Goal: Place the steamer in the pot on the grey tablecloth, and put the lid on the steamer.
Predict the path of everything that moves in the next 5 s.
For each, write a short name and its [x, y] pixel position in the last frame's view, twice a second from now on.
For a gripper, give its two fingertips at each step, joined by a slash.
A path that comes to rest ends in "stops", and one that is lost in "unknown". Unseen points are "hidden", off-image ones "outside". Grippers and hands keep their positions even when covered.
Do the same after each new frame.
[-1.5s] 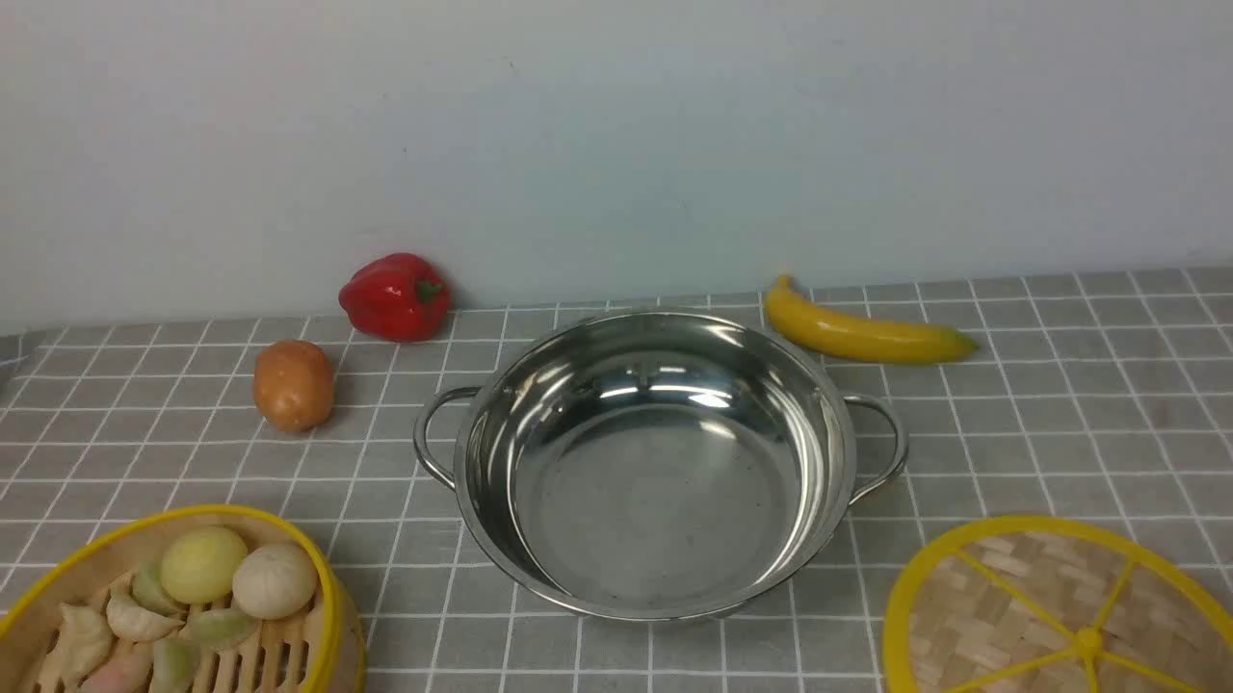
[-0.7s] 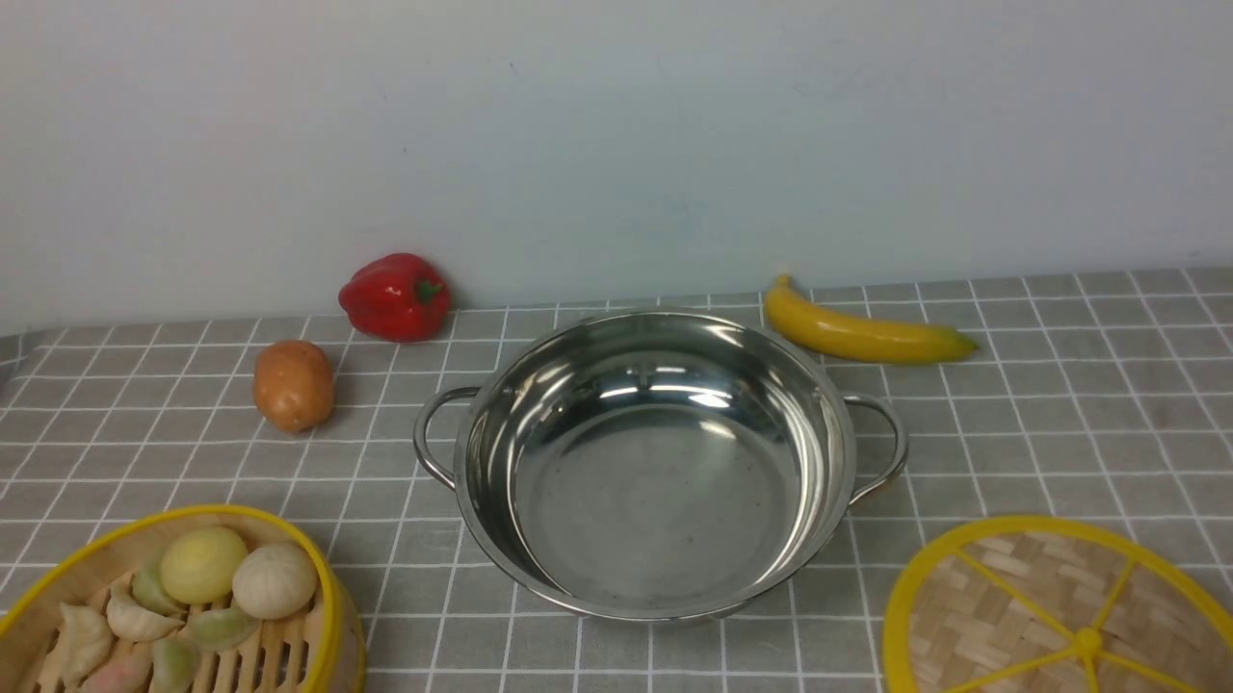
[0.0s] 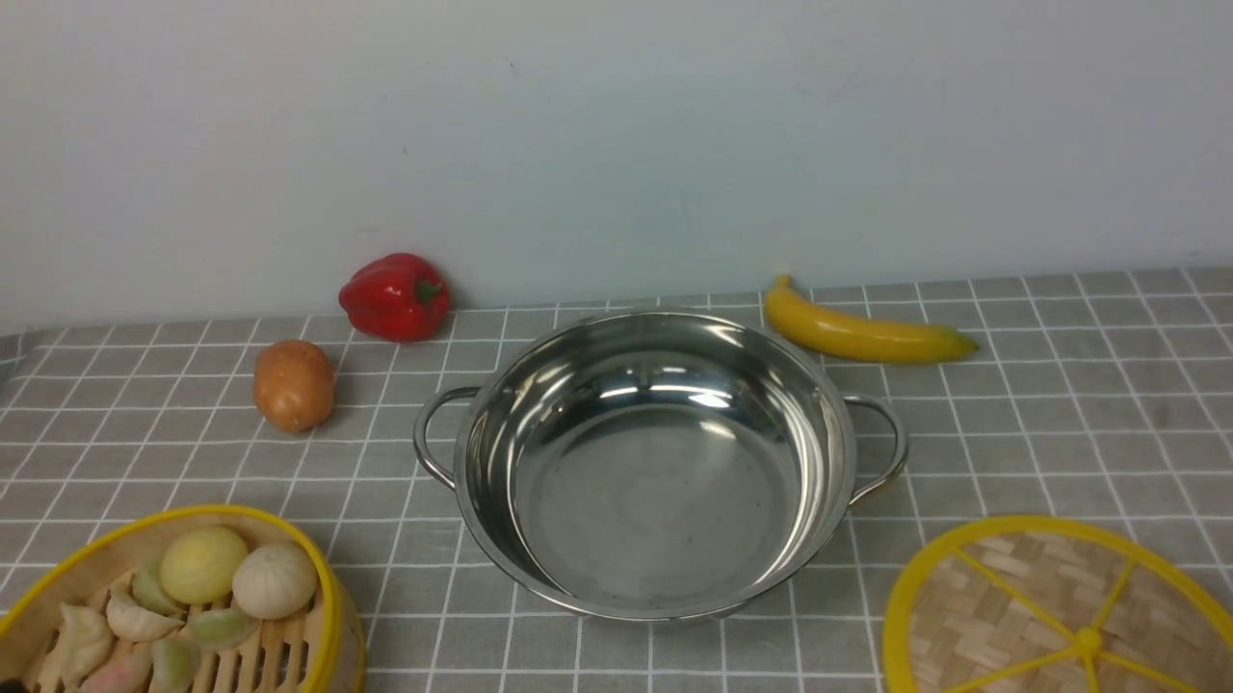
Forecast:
bamboo steamer with dumplings: [170, 643] [170, 643] [170, 643] [170, 643] [170, 643] [170, 643] [170, 643] [169, 643] [168, 643] [141, 563] [287, 435]
robot's left gripper: outside outside outside/[44, 662] [230, 665]/[260, 691] outside [253, 688]/outside outside outside outside [215, 664]/[221, 667] [374, 476]/[379, 481]

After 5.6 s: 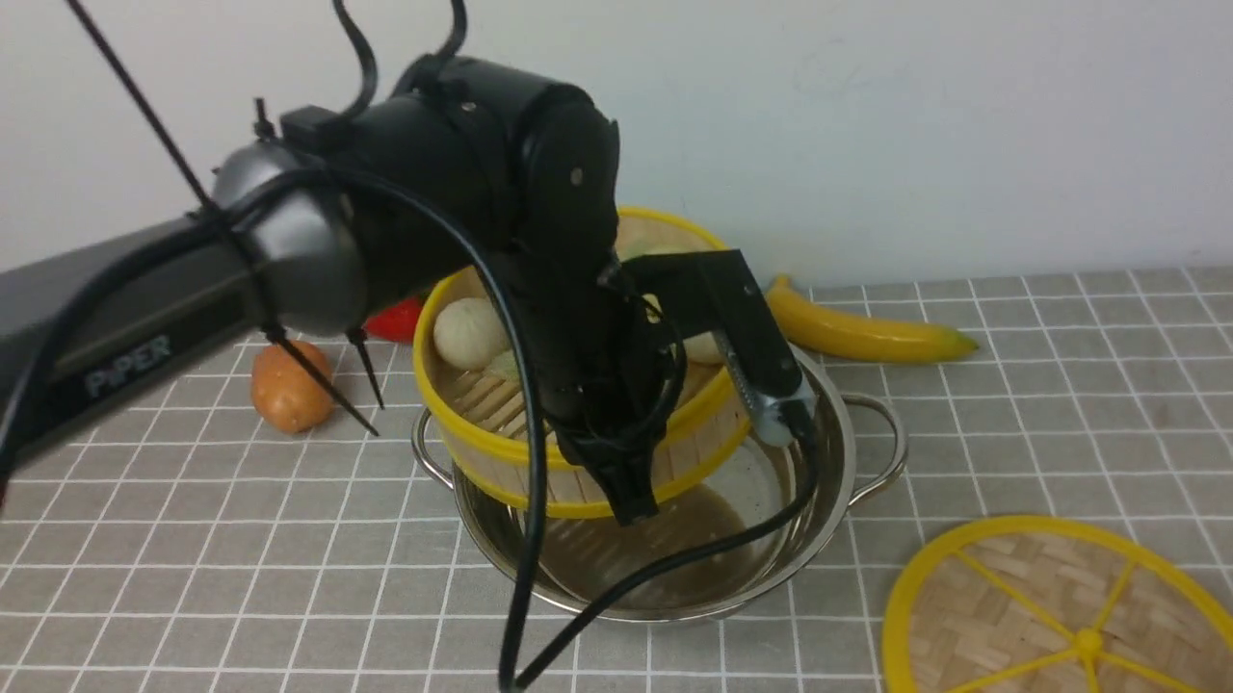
bamboo steamer with dumplings: [584, 364] [608, 400] [633, 437] [652, 466] stops
robot's left gripper: [621, 456]/[623, 462] [680, 496]/[681, 502] [690, 546]/[691, 552] [683, 550]/[688, 567] [685, 480]/[716, 551] [589, 171]/[635, 212] [520, 91]/[539, 105] [262, 110]/[286, 123] outside/[12, 610] outside outside

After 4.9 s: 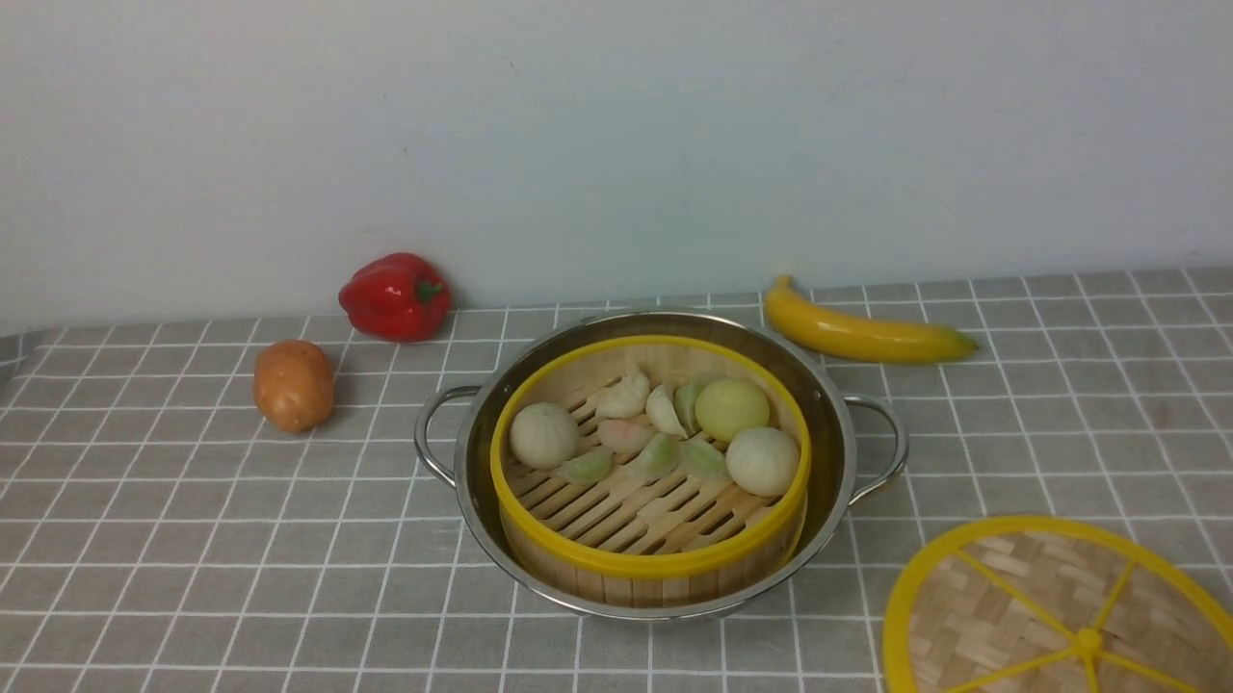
yellow-rimmed woven lid: [1079, 651] [1079, 651] [1079, 651] [1079, 651] [1079, 651] [1079, 651] [1079, 651] [1079, 651] [1079, 651] [1076, 617] [1060, 446]
robot's right gripper: outside outside outside outside outside [1121, 574]/[1151, 549] [1090, 620]/[1121, 599] [1080, 633]/[1109, 610] [1079, 658]/[1108, 636] [1084, 648]/[1103, 634] [1100, 448]/[1122, 433]

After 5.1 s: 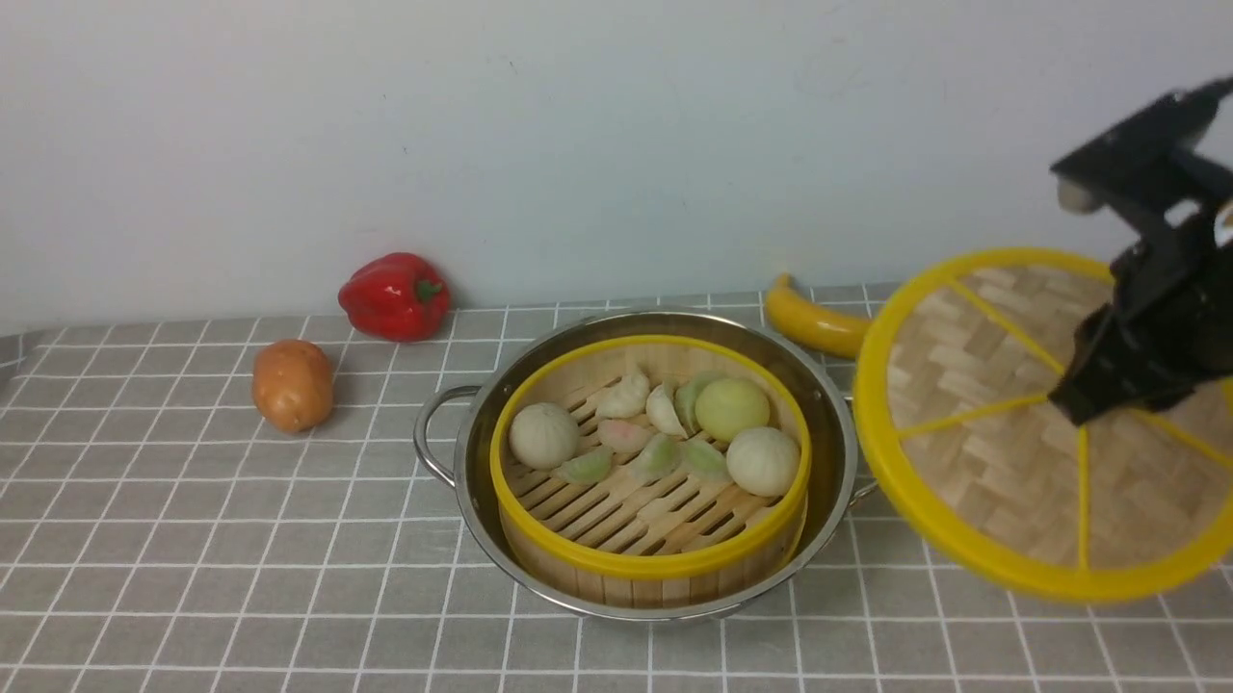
yellow-rimmed woven lid: [1058, 423] [811, 287] [697, 364] [670, 390] [664, 396] [659, 402] [656, 411] [655, 423] [653, 429] [641, 404] [640, 410]
robot's right gripper: [1084, 406]/[1106, 391] [830, 258]/[845, 241] [708, 344]/[718, 324] [697, 372]/[706, 352] [684, 370]/[693, 350] [681, 369]/[690, 349] [673, 376]/[682, 357] [664, 398]/[673, 379] [662, 398]/[669, 378] [652, 370]/[659, 350] [651, 375]/[657, 355]

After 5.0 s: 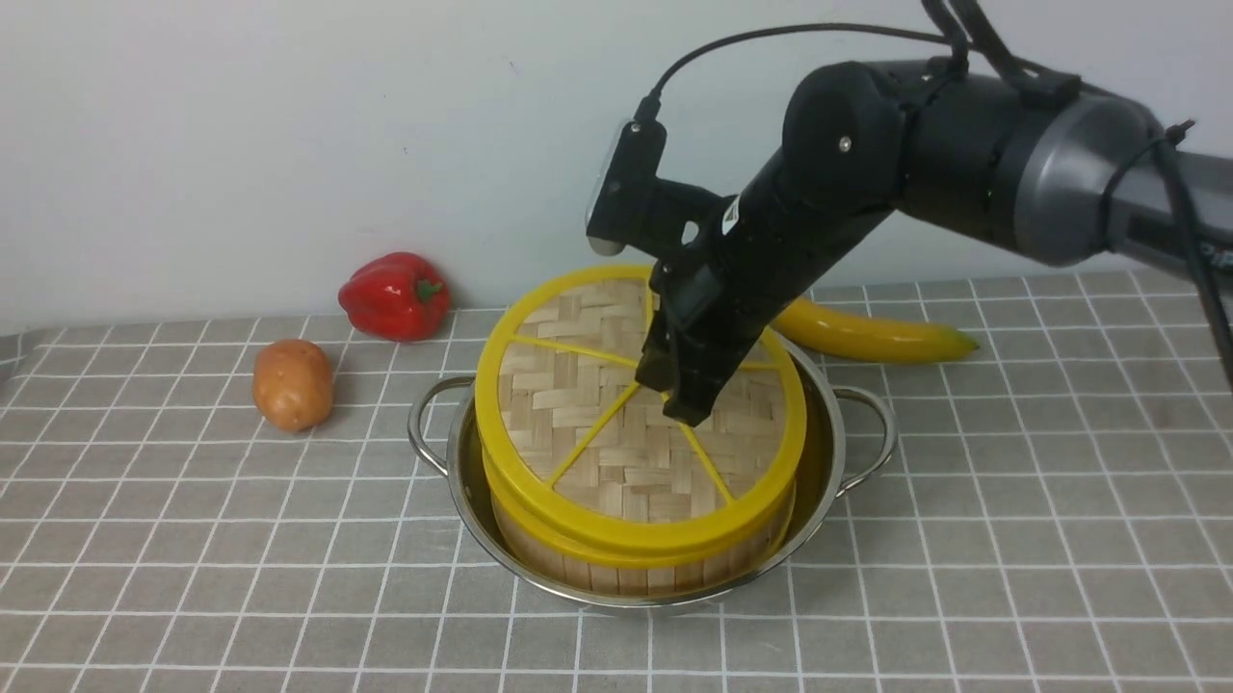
robot's right gripper: [651, 376]/[657, 356] [648, 376]/[654, 356] [638, 384]/[645, 365] [630, 387]/[639, 362] [611, 257]/[637, 207] outside [833, 221]/[836, 219] outside outside outside outside

